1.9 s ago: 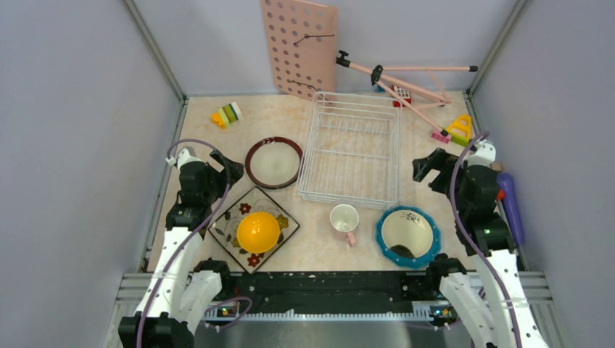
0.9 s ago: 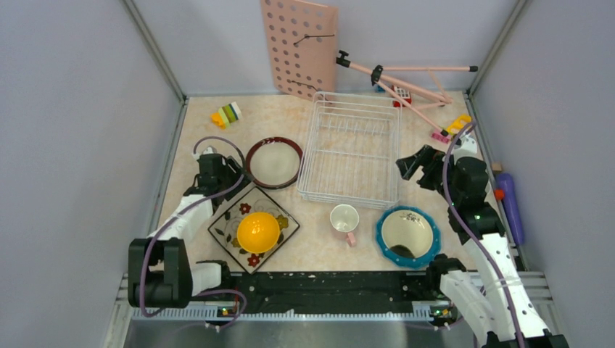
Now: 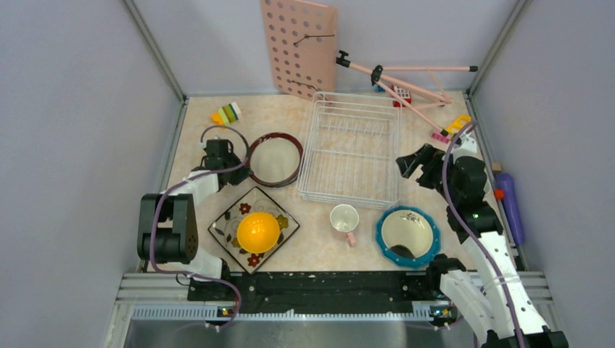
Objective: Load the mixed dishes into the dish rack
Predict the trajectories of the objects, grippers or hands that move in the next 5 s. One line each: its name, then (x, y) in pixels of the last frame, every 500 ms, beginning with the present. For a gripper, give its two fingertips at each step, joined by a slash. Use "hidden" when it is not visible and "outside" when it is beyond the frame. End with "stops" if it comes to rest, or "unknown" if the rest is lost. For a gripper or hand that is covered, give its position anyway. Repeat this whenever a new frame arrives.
robot's left gripper: (250, 173)/(250, 173) (242, 174)/(243, 174) (239, 180)/(239, 180) (247, 183)/(247, 183) (244, 177)/(251, 171) (249, 179)/(254, 175) (250, 177)/(254, 174) (252, 176)/(256, 173) (258, 174)/(258, 174) (248, 172)/(248, 172) (241, 179)/(248, 174)
robot's right gripper: (398, 158)/(421, 166) (400, 158)/(423, 167) (397, 151)/(419, 160) stops

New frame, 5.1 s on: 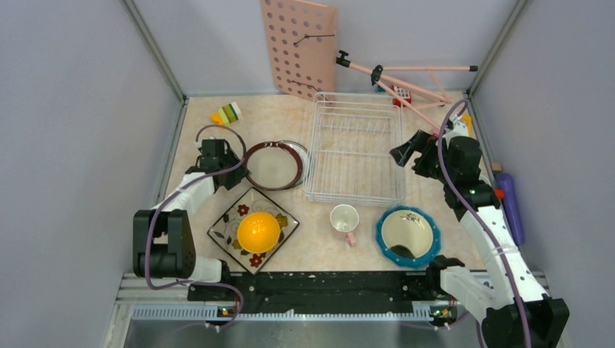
cream plate with dark red rim: (273, 166) (267, 167) (264, 163) (268, 146) (290, 134) (310, 144) (322, 150) (327, 143) (378, 123) (395, 119) (394, 124)
robot's left gripper: (240, 181)/(249, 173) (251, 176)/(253, 175) (240, 174)/(240, 174) (238, 160)/(238, 160) (260, 142)/(260, 142) (290, 153)/(290, 153) (292, 151)/(292, 151) (289, 148)/(296, 147) (279, 146)/(296, 145) (283, 157)/(302, 156) (275, 160)/(296, 157)
robot's right gripper: (392, 151)/(414, 159) (391, 151)/(414, 159) (388, 150)/(409, 157) (361, 151)/(379, 152) (358, 138)/(374, 135) (344, 139)/(358, 136) (344, 143)/(352, 143) (349, 143)/(351, 143) (390, 118)/(393, 118) (412, 108)/(415, 108) (410, 111)/(413, 111)

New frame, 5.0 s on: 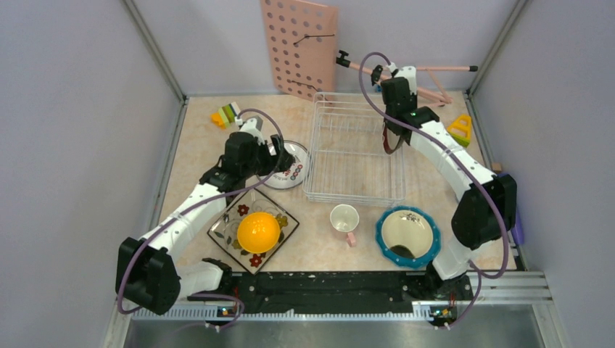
white plate with red characters: (283, 164) (283, 164) (283, 164) (283, 161) (279, 159) (263, 148) (268, 132) (304, 135) (313, 135) (322, 134) (360, 119)
robot's left gripper: (273, 162)/(293, 158) (247, 169)/(267, 157) (249, 182)/(264, 168) (260, 176)/(268, 168) (260, 169)/(260, 168) (242, 162)/(242, 162) (249, 147)/(249, 147) (274, 147)/(274, 147) (286, 146)/(286, 146) (290, 148)/(292, 147) (279, 155)/(294, 151)
robot's right gripper: (407, 113)/(410, 113) (392, 112)/(416, 114) (389, 109)/(416, 113) (387, 122)/(410, 126) (379, 126)/(400, 128) (376, 127)/(397, 129) (370, 127)/(388, 128) (346, 129)/(359, 130) (337, 133)/(346, 134) (345, 135)/(345, 135) (381, 123)/(382, 123)

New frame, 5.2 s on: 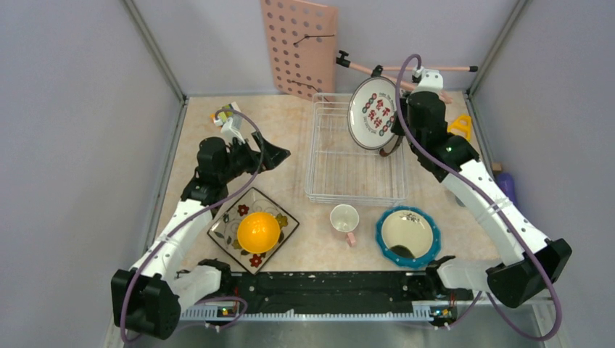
white plate with red characters: (375, 113) (383, 113) (383, 117) (382, 120) (381, 124) stops
yellow-orange bowl: (258, 233) (258, 233) (258, 233) (258, 233) (258, 233) (258, 233) (258, 233) (258, 233) (259, 232) (260, 232) (263, 207)
robot's left gripper: (272, 156)/(289, 152) (264, 160)/(282, 154) (264, 163)/(282, 156) (263, 163)/(281, 156) (262, 169)/(280, 162) (252, 177)/(273, 168) (243, 202)/(262, 191) (237, 226)/(253, 215) (235, 237)/(249, 227) (241, 243)/(250, 236) (246, 227)/(247, 226)
robot's right gripper: (397, 113)/(398, 113) (402, 108)/(403, 108) (400, 111)/(401, 111) (393, 113)/(395, 113) (388, 121)/(390, 121) (374, 125)/(397, 125) (374, 120)/(401, 120) (369, 135)/(395, 133) (367, 134)/(393, 132) (364, 135)/(390, 132) (355, 137)/(380, 134)

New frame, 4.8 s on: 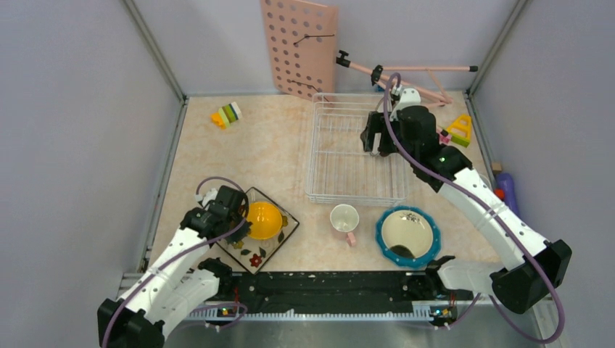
yellow-orange bowl: (261, 220) (268, 182) (299, 135) (306, 134) (309, 135) (312, 135) (333, 136) (374, 156) (380, 172) (379, 177) (375, 181)
robot's left gripper: (247, 232)/(248, 232) (256, 191)/(256, 190) (294, 145)/(294, 144) (302, 143)/(302, 143) (306, 147)/(306, 147) (306, 148)/(307, 145) (296, 159)/(305, 147) (282, 163)/(297, 155) (271, 170)/(290, 163) (268, 171)/(287, 166) (267, 174)/(287, 168)
robot's right gripper: (362, 135)/(388, 133) (336, 147)/(359, 142) (333, 147)/(341, 143) (328, 142)/(334, 139) (320, 141)/(325, 137) (321, 138)/(325, 137) (335, 137)/(348, 137) (362, 154)/(381, 152) (364, 170)/(383, 165) (365, 174)/(383, 169) (354, 181)/(381, 173)

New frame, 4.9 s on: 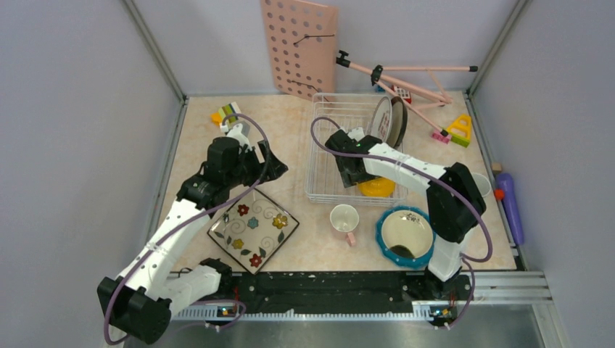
robot's left gripper: (267, 173)/(286, 167) (273, 179)/(291, 174) (301, 201)/(320, 200) (312, 214)/(332, 212) (276, 220)/(301, 220) (265, 234)/(288, 232) (268, 240)/(289, 242) (280, 221)/(283, 221) (279, 201)/(279, 201) (278, 184)/(280, 184) (244, 179)/(264, 172)
robot's right gripper: (357, 182)/(384, 173) (349, 170)/(375, 165) (357, 170)/(384, 166) (377, 169)/(406, 168) (377, 176)/(405, 174) (371, 183)/(398, 180) (368, 185)/(394, 182) (366, 185)/(391, 182) (364, 185)/(390, 182) (357, 189)/(382, 184) (324, 201)/(345, 192)

